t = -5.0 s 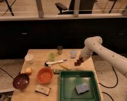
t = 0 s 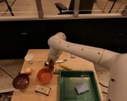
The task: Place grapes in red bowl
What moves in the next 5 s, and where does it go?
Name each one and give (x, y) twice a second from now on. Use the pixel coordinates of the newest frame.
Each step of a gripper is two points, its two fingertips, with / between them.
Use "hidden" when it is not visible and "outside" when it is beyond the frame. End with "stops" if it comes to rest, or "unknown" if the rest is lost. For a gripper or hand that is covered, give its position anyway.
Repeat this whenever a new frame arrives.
bunch of grapes: (51, 65) (51, 66) (50, 67) (50, 68) (49, 68) (49, 69) (49, 70) (48, 71) (48, 71) (47, 72) (47, 73)
robot's right gripper: (50, 64)/(49, 64) (49, 65)/(48, 65) (47, 67)/(46, 67) (46, 68)/(45, 68) (45, 69)/(45, 68) (45, 69)/(44, 69) (45, 70)/(44, 69) (45, 70)/(44, 70) (45, 71)/(44, 71) stops

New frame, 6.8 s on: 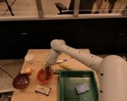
bunch of grapes: (47, 73) (47, 72) (45, 74) (44, 76) stops
robot's right gripper: (47, 73)/(43, 72) (51, 74)/(38, 70) (51, 74)/(37, 70) stops

